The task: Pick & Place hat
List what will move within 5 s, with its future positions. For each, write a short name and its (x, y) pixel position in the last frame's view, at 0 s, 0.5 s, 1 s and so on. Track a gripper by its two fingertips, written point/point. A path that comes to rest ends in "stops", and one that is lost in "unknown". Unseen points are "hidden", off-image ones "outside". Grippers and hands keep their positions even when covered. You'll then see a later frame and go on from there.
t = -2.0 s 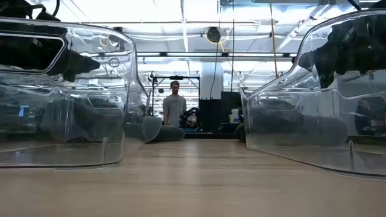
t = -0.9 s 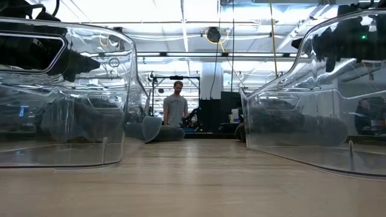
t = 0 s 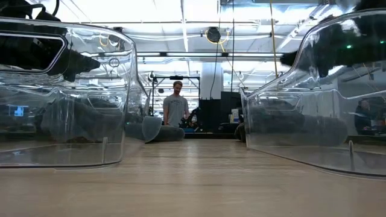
dark gray baseball cap: (274, 113) (274, 113) (274, 113) (274, 113) (274, 113) (274, 113) (274, 113) (274, 113) (274, 111) (265, 84) (251, 48)
robot's right gripper: (280, 60)/(281, 63) (294, 102)/(298, 95) (300, 121)/(301, 109) (297, 106)/(305, 99) (299, 97)/(306, 93) (291, 109)/(299, 106) (278, 114)/(285, 111) (281, 118)/(288, 114) (281, 119)/(282, 119) (270, 79)/(270, 79) (258, 29)/(258, 29)

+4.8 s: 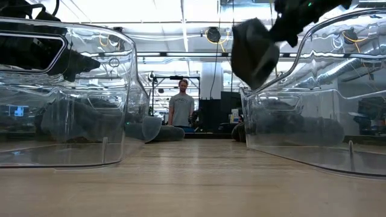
dark gray baseball cap: (255, 53) (245, 40) (226, 23) (225, 14) (225, 5) (216, 5) (212, 5) (206, 6) (196, 9) (184, 14) (159, 34)
robot's left gripper: (102, 66)/(101, 65) (102, 66)/(101, 65) (103, 36)/(102, 34) (100, 26)/(99, 23) (114, 43)/(106, 24) (156, 7)/outside (167, 19)/(163, 8) outside outside (152, 15)/(152, 15) (133, 21)/(133, 22)
robot's right gripper: (261, 40)/(261, 40) (251, 20)/(251, 20) outside outside outside outside outside outside outside outside (212, 24)/(218, 30)

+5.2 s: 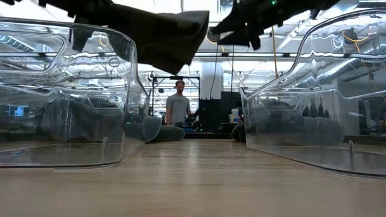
dark gray baseball cap: (154, 38) (176, 27) (164, 7) (171, 2) (165, 3) (169, 3) (172, 2) (169, 3) (166, 3) (168, 4) (169, 6)
robot's left gripper: (132, 19)/(132, 20) outside outside outside outside outside outside outside outside outside outside
robot's right gripper: (213, 34)/(218, 44) (210, 25)/(210, 45) (206, 22)/(203, 38) (194, 2)/outside (203, 2)/(202, 20) outside/(188, 6) outside outside outside outside outside

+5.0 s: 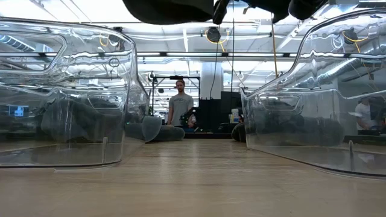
dark gray baseball cap: (169, 6) (184, 24) (189, 6) hidden hidden (219, 4) (222, 1) hidden hidden (178, 8) (144, 17)
robot's left gripper: outside outside outside outside outside (229, 6)/outside outside outside outside outside outside

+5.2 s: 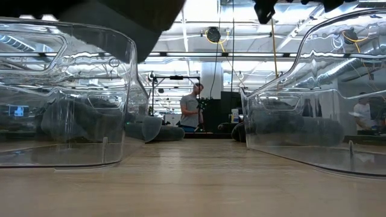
dark gray baseball cap: (121, 23) (98, 30) (90, 39) (92, 56) (87, 69) (80, 72) (70, 76) (60, 76) (54, 75) (52, 82) (50, 87)
clear plastic bin: (68, 93) (68, 93) (68, 93) (68, 93) (70, 93) (67, 93) (62, 95) (57, 96) stops
robot's left gripper: outside (62, 4)/(62, 3) outside (51, 9)/(50, 7) (89, 60)/(61, 31) (82, 92)/(43, 49) (72, 91)/(41, 52) (39, 96)/(26, 46) (37, 66)/(26, 19) (25, 71)/(26, 42) (12, 73)/(20, 56)

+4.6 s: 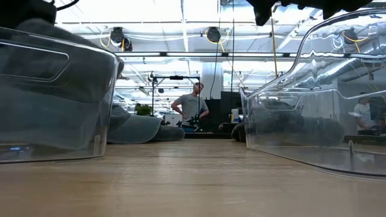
dark gray baseball cap: (51, 84) (50, 87) (48, 89) (48, 91) (47, 98) (46, 104) (45, 110) (43, 115) (43, 116) (37, 118) (31, 121)
robot's left gripper: (15, 73)/(18, 47) (30, 65)/(35, 45) (73, 39)/(69, 15) (56, 69)/(53, 64) (54, 94)/(53, 94) (63, 76)/(63, 76) (59, 92)/(59, 92) (63, 93)/(63, 93) (63, 97)/(63, 97) (84, 75)/(84, 75) outside
robot's right gripper: outside outside outside outside outside outside outside outside outside outside (251, 43)/(254, 60)

